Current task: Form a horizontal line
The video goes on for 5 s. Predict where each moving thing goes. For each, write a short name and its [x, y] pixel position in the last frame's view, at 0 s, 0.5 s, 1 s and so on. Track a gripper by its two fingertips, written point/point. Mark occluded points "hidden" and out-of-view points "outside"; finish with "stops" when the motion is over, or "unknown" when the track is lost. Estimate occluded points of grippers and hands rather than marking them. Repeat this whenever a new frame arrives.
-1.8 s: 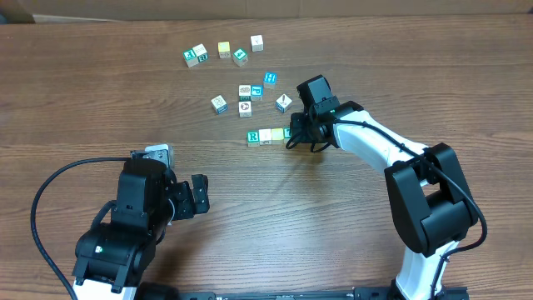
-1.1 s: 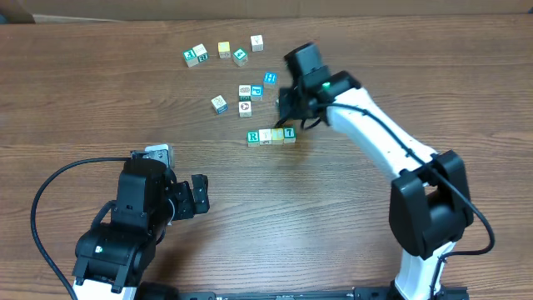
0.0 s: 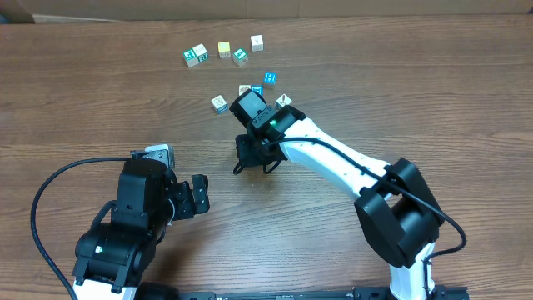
robot's right gripper: [251, 158]/[251, 158] [250, 156]/[250, 156] [250, 155]/[250, 155] [253, 153]/[253, 153] [255, 151]/[255, 151] [254, 149]/[254, 149] [254, 149]/[254, 149] [254, 148]/[254, 148] [255, 148]/[255, 148] [255, 147]/[255, 147] [268, 148]/[268, 148]

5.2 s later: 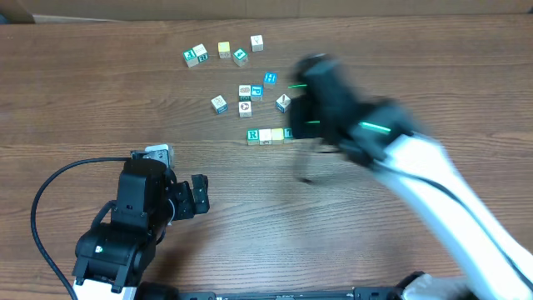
robot's left gripper: [160, 187]/[204, 181] [160, 187]/[204, 181] [160, 187]/[204, 181] [160, 187]/[204, 181] [160, 188]/[204, 181] [160, 188]/[204, 182] [160, 188]/[204, 182] [160, 188]/[204, 182] [160, 188]/[204, 182] [147, 185]/[193, 180] [152, 184]/[194, 184]
robot's right gripper: [312, 109]/[312, 109] [422, 187]/[439, 189] [409, 212]/[463, 220] [413, 210]/[469, 218] [408, 164]/[455, 174] [380, 167]/[420, 165] [373, 170]/[411, 167] [370, 171]/[407, 168] stops

